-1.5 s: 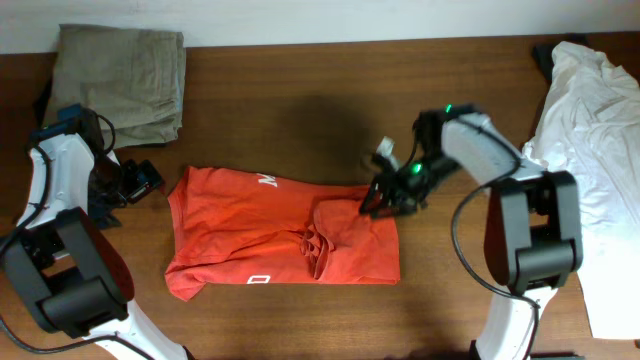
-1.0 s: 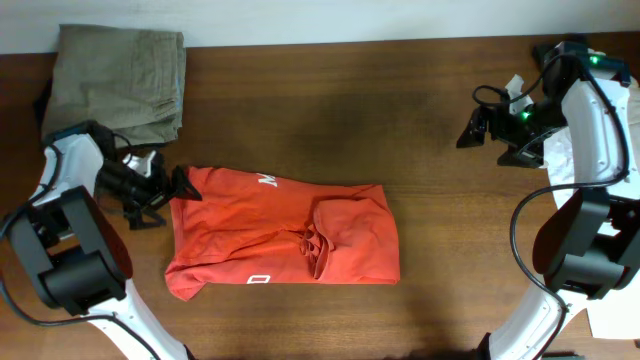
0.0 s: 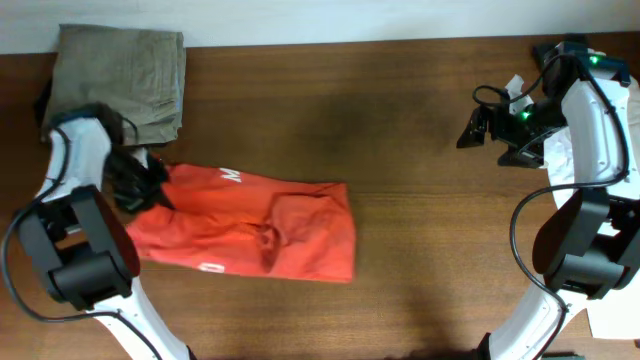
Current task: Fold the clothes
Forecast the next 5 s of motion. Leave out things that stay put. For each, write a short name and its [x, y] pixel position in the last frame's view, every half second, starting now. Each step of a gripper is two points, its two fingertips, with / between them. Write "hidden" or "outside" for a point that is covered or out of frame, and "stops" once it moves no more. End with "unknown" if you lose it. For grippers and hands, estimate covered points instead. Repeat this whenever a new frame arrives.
red T-shirt with white lettering: [243, 224] [256, 223] [269, 223] [276, 223] stops
robot's left gripper: [179, 213]/[179, 213] [247, 182]/[248, 182] [237, 194]/[238, 194] [307, 234]/[317, 236] [216, 184]/[262, 181] [280, 225]/[280, 225] [322, 252]/[328, 254] [263, 241]/[293, 232] [320, 262]/[329, 264] [262, 181]/[295, 174] [278, 189]/[307, 180]

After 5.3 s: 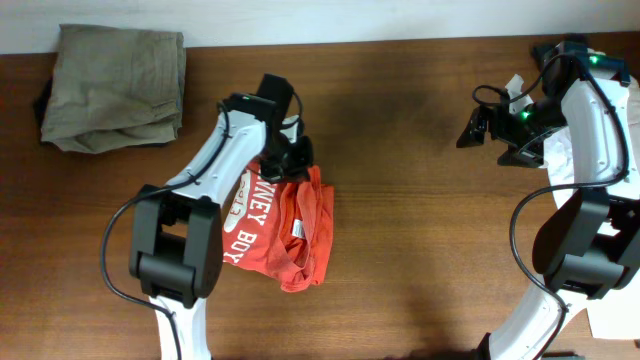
red T-shirt with white lettering: [277, 226] [288, 223] [288, 223] [288, 224] [289, 225] [291, 226] [294, 226] [297, 226] [298, 226] [308, 226] [304, 203]
robot's left gripper: [306, 177]/[307, 176] [365, 196]/[377, 196] [334, 193]/[381, 204] [266, 264]/[313, 275] [307, 280]/[307, 280] [319, 247]/[346, 261] [320, 253]/[326, 256] [343, 220]/[380, 237] [200, 155]/[247, 152] [247, 223]/[277, 213] [288, 212]/[289, 212]

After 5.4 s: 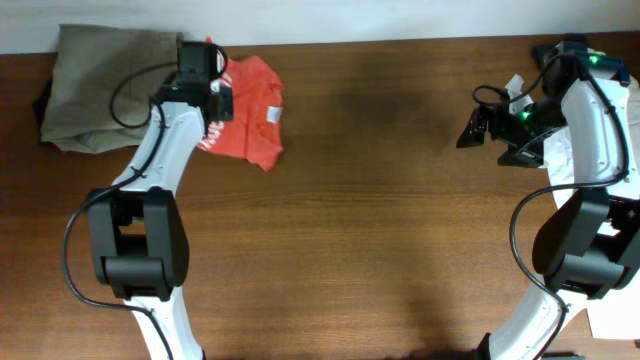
red T-shirt with white lettering: [238, 108] [154, 55] [132, 67] [118, 76] stops
robot's left gripper: [210, 104]/[211, 104] [124, 26]/[125, 25] [54, 84]/[84, 72] [105, 102]/[105, 102] [65, 15]/[65, 15] [71, 32]/[82, 28] [76, 63]/[142, 52] stops
robot's right gripper: [458, 145]/[497, 161] [458, 145]/[497, 161] [458, 145]/[497, 161] [458, 145]/[497, 161] [458, 145]/[497, 161] [458, 145]/[497, 161] [480, 134]/[526, 151] [528, 208]/[603, 217] [452, 218]/[506, 213] [440, 218]/[491, 210] [442, 220]/[491, 214]

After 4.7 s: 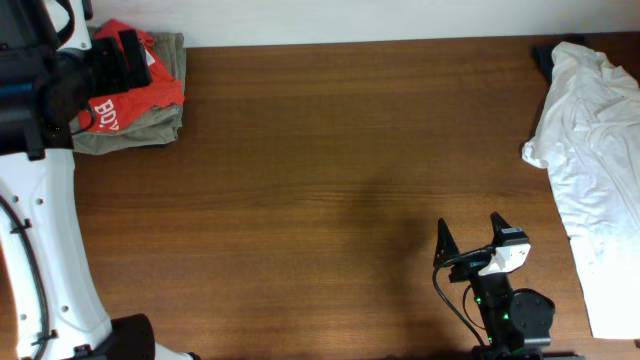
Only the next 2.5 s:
robot's left gripper: [78, 66]/[144, 54] [78, 66]/[144, 55] [123, 176]/[180, 167] [150, 229]/[205, 224] stops

